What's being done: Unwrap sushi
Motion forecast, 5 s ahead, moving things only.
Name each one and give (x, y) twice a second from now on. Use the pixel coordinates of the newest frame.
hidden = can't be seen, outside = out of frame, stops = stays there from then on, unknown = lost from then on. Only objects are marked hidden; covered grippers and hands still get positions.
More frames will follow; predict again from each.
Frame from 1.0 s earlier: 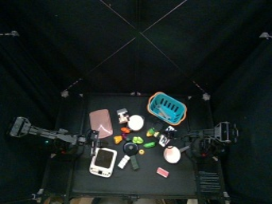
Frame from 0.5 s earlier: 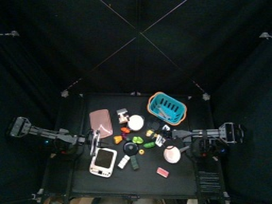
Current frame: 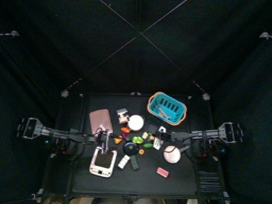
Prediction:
yellow-green wrapped sushi: (145, 136) (142, 137) (138, 139) (136, 140) (136, 140) stops
robot's left gripper: (117, 143) (127, 141) (135, 139) (136, 140) (137, 142) stops
robot's right gripper: (151, 139) (147, 142) (145, 144) (144, 144) stops

